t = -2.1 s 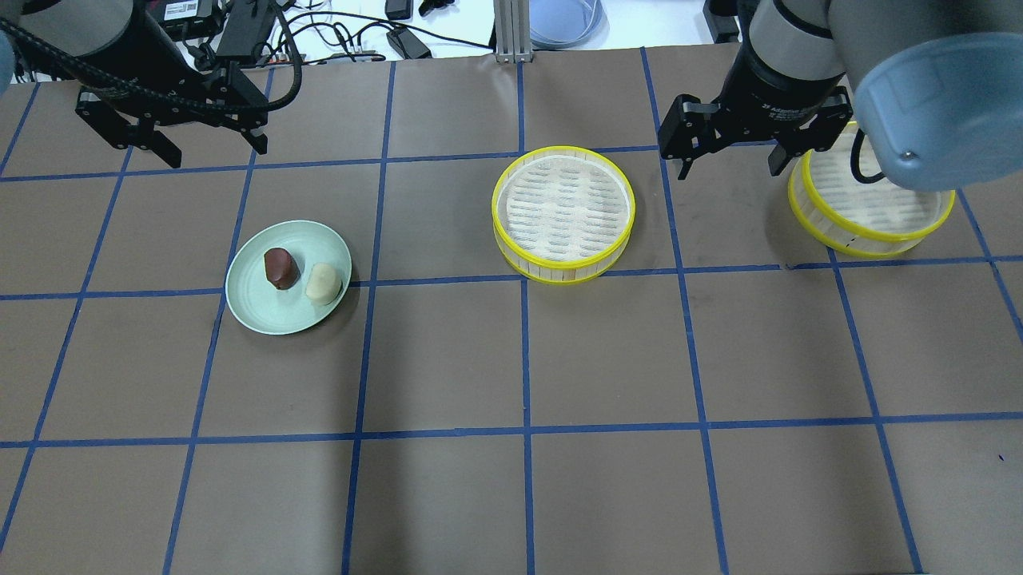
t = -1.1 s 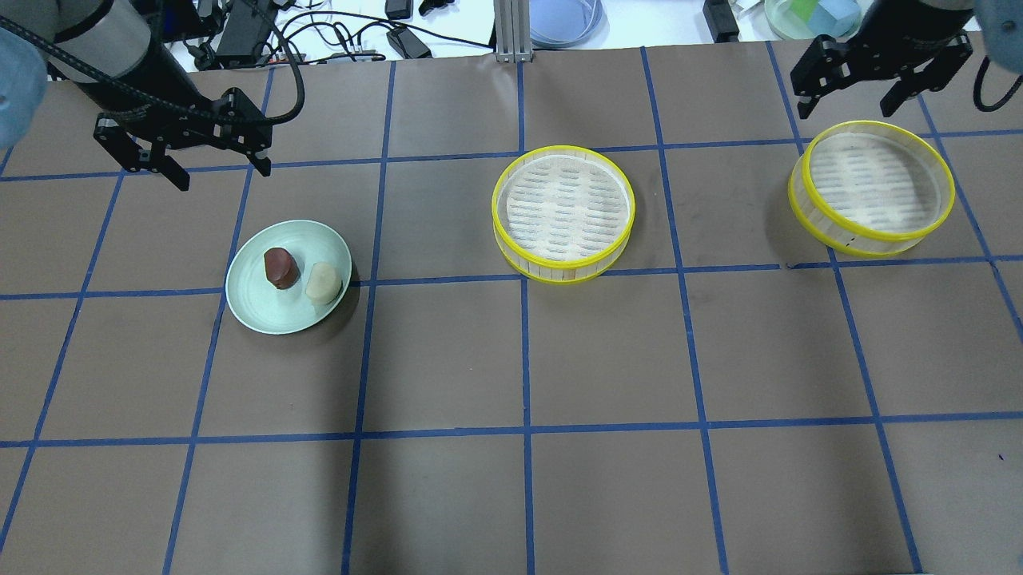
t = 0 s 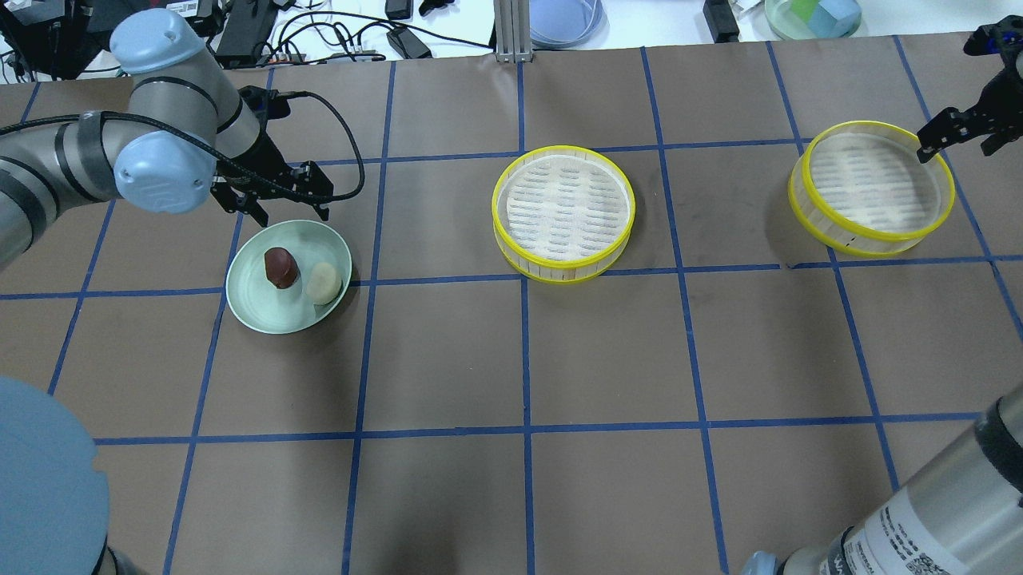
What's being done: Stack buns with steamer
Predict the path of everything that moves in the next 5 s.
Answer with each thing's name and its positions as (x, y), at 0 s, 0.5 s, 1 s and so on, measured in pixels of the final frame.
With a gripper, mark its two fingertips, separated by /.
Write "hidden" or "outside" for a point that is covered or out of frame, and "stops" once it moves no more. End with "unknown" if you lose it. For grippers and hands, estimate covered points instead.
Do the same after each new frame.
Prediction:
white bun: (323, 283) (323, 283) (323, 283) (323, 283) (323, 283) (323, 283) (323, 283) (323, 283) (323, 284) (319, 276) (356, 236)
yellow-rimmed steamer tray: (871, 188) (871, 188) (873, 191) (877, 194) (885, 181) (890, 171) (869, 158) (832, 141) stops
robot's left gripper: (269, 225)/(325, 219) (285, 258)/(333, 255) (292, 266)/(338, 261) (300, 270)/(342, 265) (308, 256)/(329, 253) (308, 233)/(308, 233) (300, 213)/(301, 213) (297, 262)/(334, 256) (301, 275)/(339, 268) (318, 275)/(323, 274) (320, 227)/(324, 226)
robot's right gripper: (923, 158)/(982, 152) (933, 178)/(963, 174) (931, 184)/(955, 180) (941, 181)/(946, 180) (958, 163)/(963, 163) (964, 154)/(969, 153) (929, 133)/(935, 132) (910, 131)/(915, 130) stops

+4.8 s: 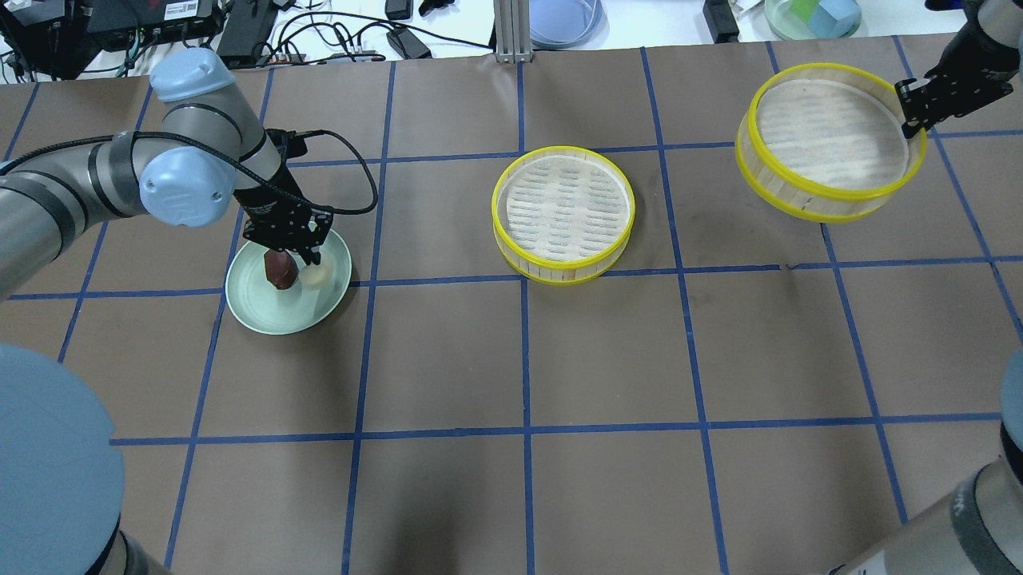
white bun: (317, 270) (396, 201) (479, 165) (500, 186) (513, 203) (513, 209) hidden hidden hidden hidden hidden
brown bun: (281, 267) (281, 267) (281, 267) (281, 267) (281, 267) (281, 267) (281, 267) (281, 267) (281, 265) (277, 252) (273, 239)
yellow-rimmed steamer tray: (831, 142) (829, 146) (828, 147) (828, 147) (828, 145) (807, 143) (723, 151) (639, 159) (570, 167) (567, 175) (564, 182)
robot's left gripper: (313, 261)/(317, 260) (366, 188)/(369, 187) (486, 153)/(488, 151) (505, 180)/(507, 179) (504, 195)/(532, 172) (474, 169)/(520, 133) (312, 159)/(367, 142) (225, 214)/(282, 201) (246, 252)/(299, 237) (269, 269)/(312, 256) (280, 261)/(292, 258)
robot's right gripper: (908, 132)/(913, 131) (906, 137)/(911, 136) (905, 137)/(911, 137) (905, 138)/(911, 137) (905, 138)/(911, 137) (896, 126)/(902, 125) (779, 126)/(785, 127) (660, 170)/(665, 171) (644, 191)/(649, 193) (642, 198)/(647, 200) (640, 203)/(645, 204)

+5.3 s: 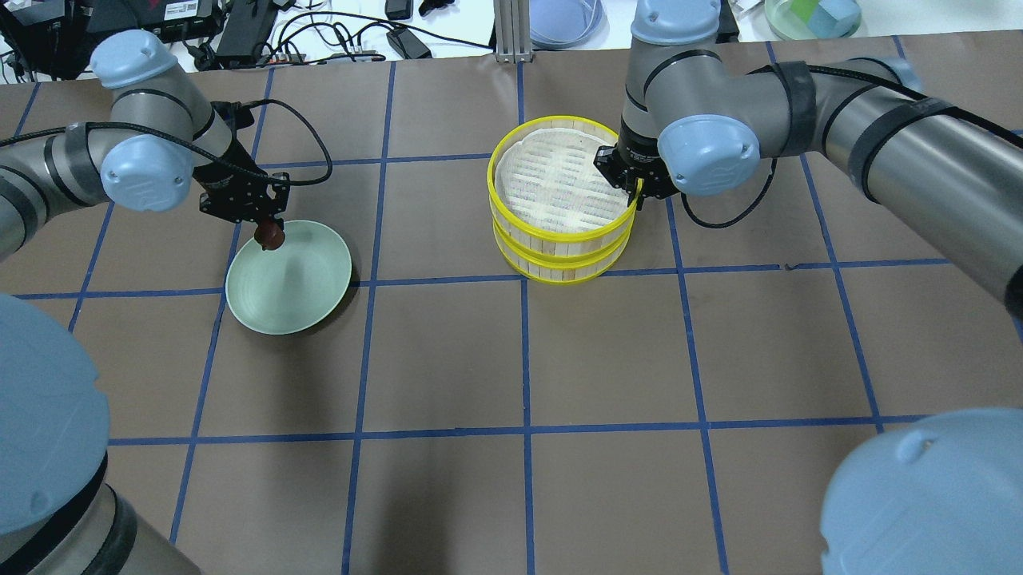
brown bun: (270, 232) (306, 178) (359, 151) (391, 133) (422, 114) (456, 120) (493, 148) (500, 163) (502, 176) (523, 173) (547, 169)
robot's left gripper: (271, 230)/(281, 227) (311, 170)/(318, 168) (363, 139)/(370, 136) (391, 120)/(397, 116) (419, 104)/(425, 100) (455, 106)/(460, 101) (493, 141)/(498, 136) (502, 161)/(510, 153) (498, 173)/(537, 129) (482, 156)/(527, 114) (334, 154)/(395, 139)
robot's right gripper: (634, 204)/(639, 205) (629, 206)/(634, 207) (631, 205)/(636, 206) (633, 203)/(638, 204) (634, 204)/(639, 205) (635, 205)/(641, 206) (622, 199)/(658, 207) (657, 160)/(717, 172) (713, 140)/(793, 151) (689, 143)/(773, 156) (674, 154)/(761, 157)

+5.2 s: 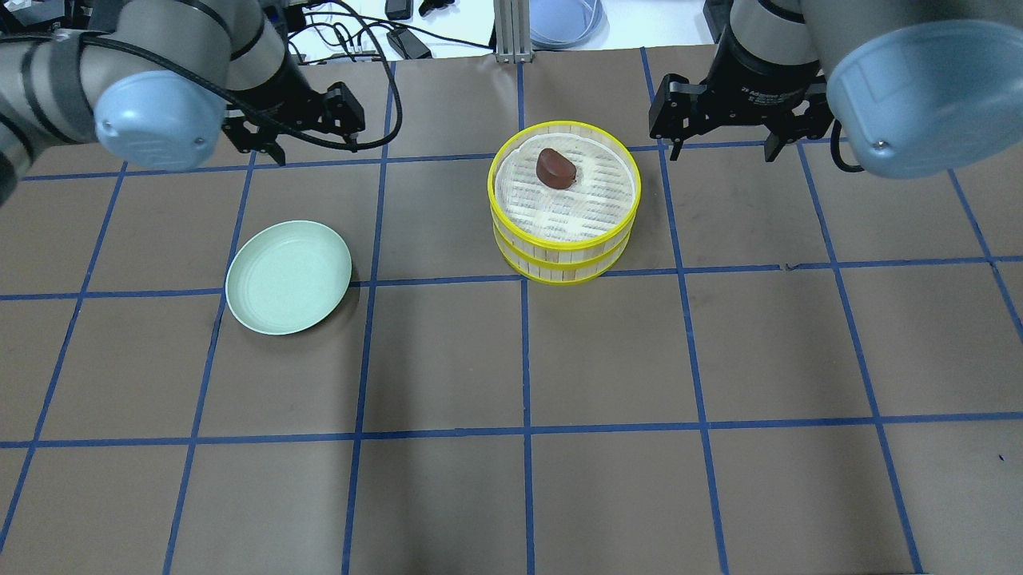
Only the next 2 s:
robot's left gripper: (287, 160)/(352, 147) (201, 175)/(275, 158) (187, 184)/(264, 165) (202, 191)/(278, 174) (204, 193)/(280, 176)
robot's right gripper: (676, 153)/(762, 155) (692, 150)/(779, 148) stops

